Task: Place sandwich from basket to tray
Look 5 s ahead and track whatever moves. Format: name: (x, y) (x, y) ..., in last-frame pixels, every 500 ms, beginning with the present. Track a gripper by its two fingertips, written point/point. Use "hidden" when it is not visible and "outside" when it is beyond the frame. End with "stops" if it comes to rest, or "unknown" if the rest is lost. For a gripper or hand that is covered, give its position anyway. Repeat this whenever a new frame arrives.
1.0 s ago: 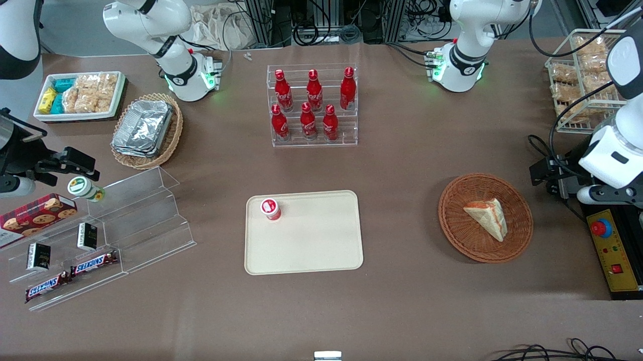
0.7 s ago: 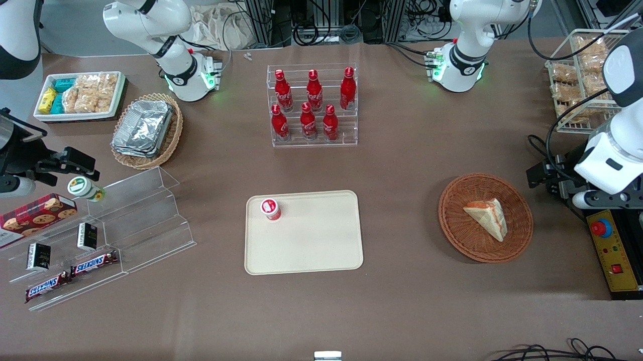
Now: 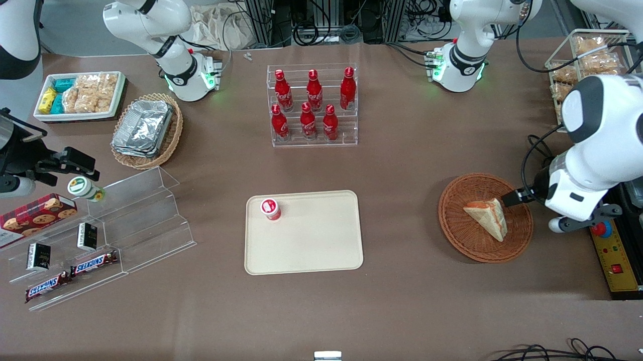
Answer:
triangular sandwich: (488, 218) (488, 218) (488, 218) (488, 218) (489, 218) (496, 217) (508, 208) (449, 211) (372, 230) (349, 235) (344, 233)
gripper: (506, 206)/(538, 195) (489, 214)/(512, 197) (483, 217)/(500, 196) (485, 219)/(501, 197) (484, 220)/(494, 204) (488, 219)/(493, 211) (512, 205)/(515, 200) (452, 200)/(458, 196) (365, 225)/(371, 224) (347, 232)/(353, 231) (339, 224)/(344, 224)

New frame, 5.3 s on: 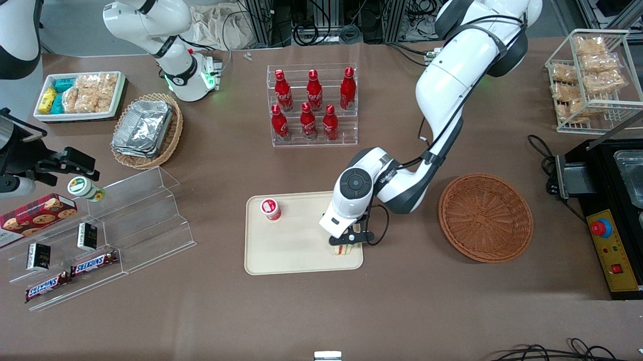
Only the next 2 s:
gripper: (338, 225)/(349, 224) (330, 229)/(357, 226) (358, 227)/(389, 218) (406, 206)/(439, 195) (471, 172)/(510, 164)

